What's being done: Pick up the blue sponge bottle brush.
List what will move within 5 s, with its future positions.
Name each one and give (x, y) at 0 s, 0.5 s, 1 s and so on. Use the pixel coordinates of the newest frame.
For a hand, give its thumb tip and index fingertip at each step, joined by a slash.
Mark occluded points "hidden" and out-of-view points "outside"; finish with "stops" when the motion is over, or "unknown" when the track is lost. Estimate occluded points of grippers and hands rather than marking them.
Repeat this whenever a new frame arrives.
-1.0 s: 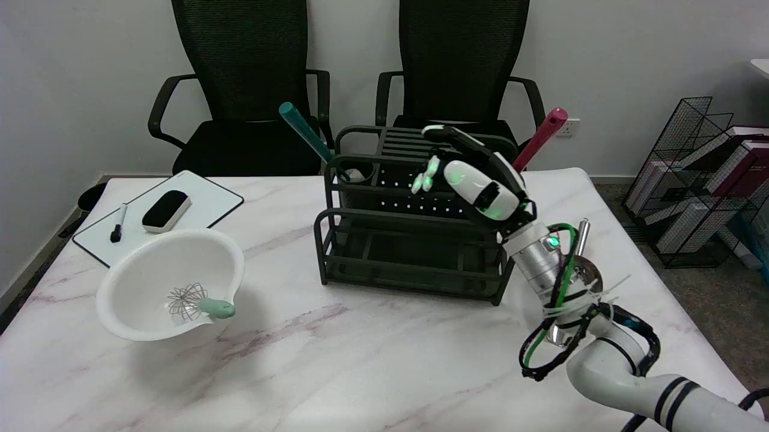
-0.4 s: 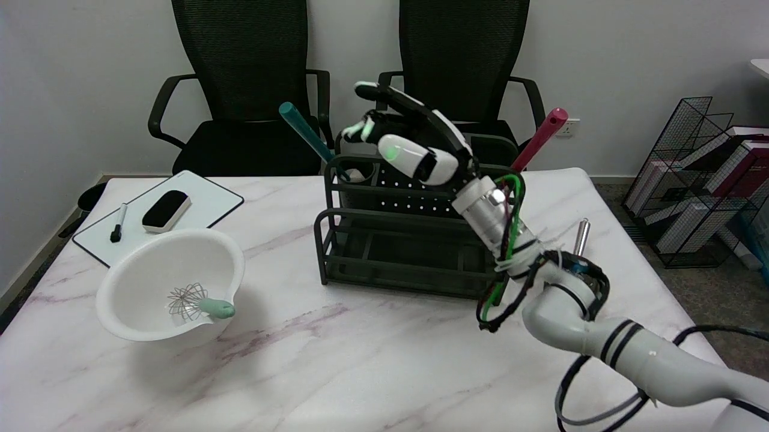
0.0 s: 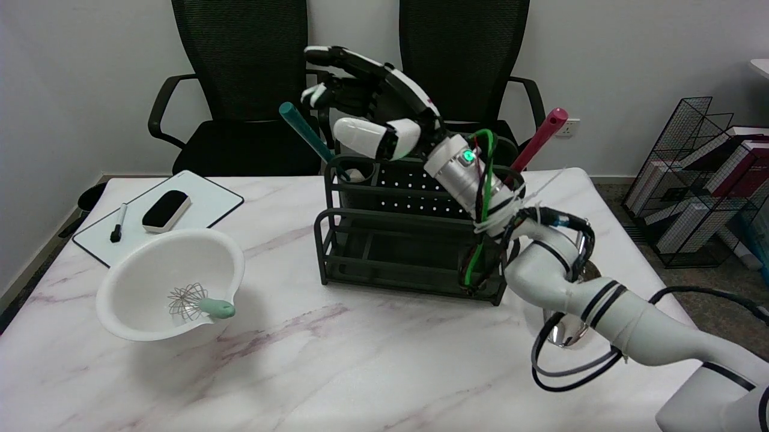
five-fingered robot hand: (336, 128)/(306, 53) (312, 119)/(286, 52) (316, 108)/(309, 22) (311, 115)/(310, 40) (292, 128)/(291, 53) (281, 138)/(278, 64) (269, 149)/(265, 75) (262, 157)/(257, 85) (264, 154)/(254, 99) (264, 146)/(258, 110) (261, 137)/(272, 118)

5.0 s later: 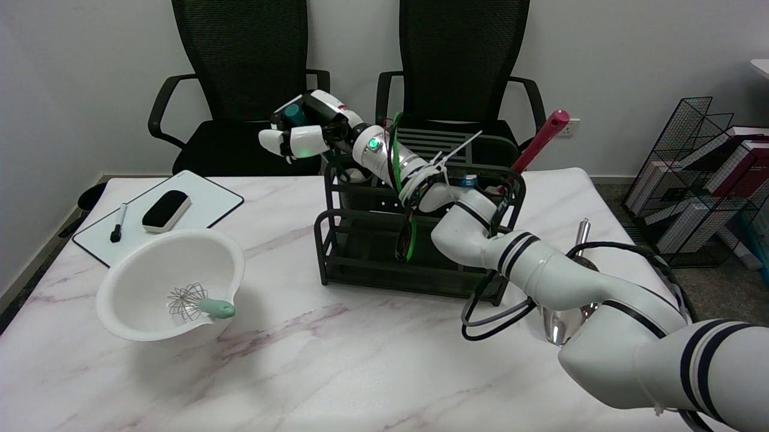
blue sponge bottle brush: (328, 154) (331, 152) (333, 149) (335, 143) (337, 135) (342, 125) (348, 113) (359, 91) (372, 73) (390, 101) (407, 134)
five-fingered robot hand: (261, 137)/(273, 119) (263, 125)/(276, 119) (264, 116)/(277, 112) (267, 103)/(283, 101) (271, 89)/(289, 88) (282, 68)/(300, 71) (295, 46)/(312, 53) (310, 17)/(329, 28) (342, 2)/(349, 20) (384, 24)/(379, 50) (424, 50)/(407, 84)

